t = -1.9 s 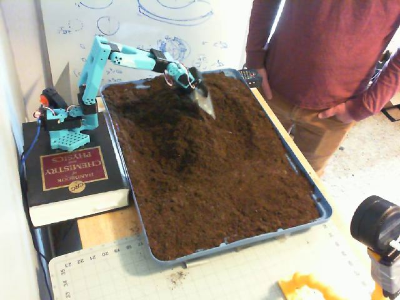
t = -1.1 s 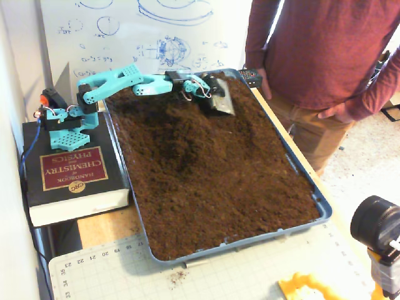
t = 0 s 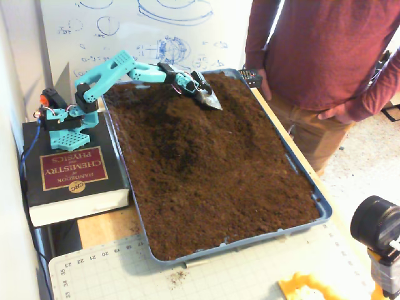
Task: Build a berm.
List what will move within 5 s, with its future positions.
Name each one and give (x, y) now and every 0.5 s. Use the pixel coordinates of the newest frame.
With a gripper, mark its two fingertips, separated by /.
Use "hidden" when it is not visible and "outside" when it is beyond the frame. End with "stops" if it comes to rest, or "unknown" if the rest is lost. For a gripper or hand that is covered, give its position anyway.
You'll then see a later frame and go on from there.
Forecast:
metal scraper blade: (208, 97) (200, 97) (192, 97) (186, 97) (214, 89) (242, 103) (242, 138) (231, 145) (220, 140) (210, 137) (206, 136)
robot gripper: (211, 94)/(208, 96) (203, 94)/(200, 96) (195, 94)/(192, 97) (189, 94)/(186, 96) (217, 86)/(214, 89) (247, 101)/(244, 104) (248, 137)/(244, 139) (237, 144)/(233, 146) (226, 139)/(222, 141) (215, 136)/(211, 137) (210, 134)/(206, 136)

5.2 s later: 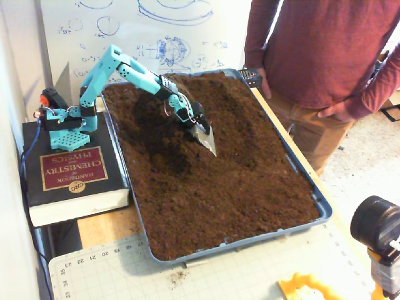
metal scraper blade: (204, 136) (204, 129) (196, 112) (168, 97) (151, 108) (133, 119) (126, 123) (124, 121) (130, 126) (142, 121) (154, 115)
robot gripper: (208, 134)/(204, 135) (208, 125)/(204, 127) (199, 109)/(195, 111) (173, 94)/(169, 97) (155, 105)/(151, 106) (137, 116)/(133, 116) (129, 121)/(126, 119) (127, 118)/(123, 119) (134, 122)/(130, 123) (146, 117)/(142, 118) (157, 111)/(154, 113)

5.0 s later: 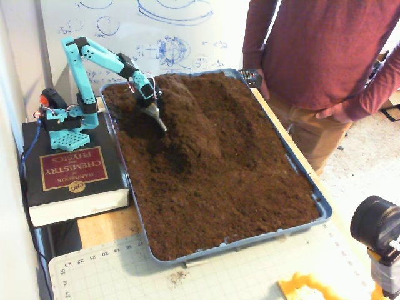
metal scraper blade: (154, 115) (153, 110) (136, 118) (131, 111) (131, 104) (132, 105) (113, 115) (117, 112) (127, 105) (134, 103) (124, 105)
robot gripper: (157, 111)/(154, 113) (156, 106)/(153, 108) (139, 114)/(136, 115) (134, 107)/(130, 108) (134, 99)/(131, 101) (135, 98)/(132, 101) (118, 112)/(114, 113) (121, 109)/(118, 110) (131, 102)/(127, 103) (138, 99)/(134, 100) (128, 101)/(124, 103)

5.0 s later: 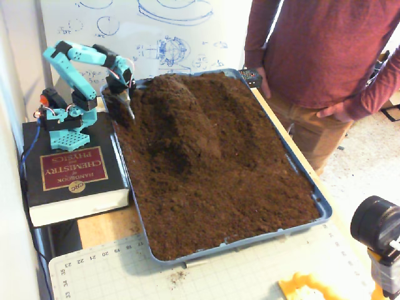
metal scraper blade: (124, 105) (118, 114) (128, 109) (143, 98) (151, 90) (154, 85) (159, 77) (149, 107) (139, 135) (128, 147) (136, 145)
robot gripper: (128, 101)/(124, 103) (121, 110)/(118, 111) (132, 106)/(129, 106) (147, 94)/(143, 95) (156, 86)/(152, 88) (157, 80)/(154, 82) (160, 70)/(157, 73) (150, 99)/(146, 102) (139, 125)/(136, 129) (132, 141)/(128, 143) (139, 140)/(135, 141)

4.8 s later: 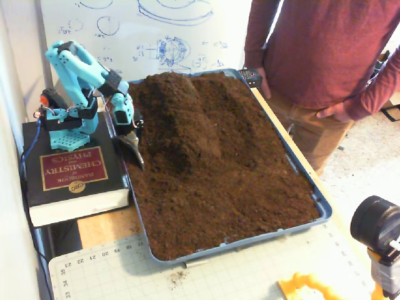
metal scraper blade: (131, 148) (142, 141) (147, 138) (157, 138) (165, 136) (168, 134) (173, 109) (172, 88) (151, 101) (135, 113) (126, 121)
robot gripper: (135, 143)/(131, 144) (146, 135)/(141, 136) (151, 133)/(146, 134) (161, 133)/(157, 134) (170, 131)/(165, 132) (172, 129)/(168, 130) (176, 104)/(172, 106) (176, 83)/(172, 86) (155, 98)/(151, 100) (139, 109)/(136, 111) (130, 116)/(126, 118)

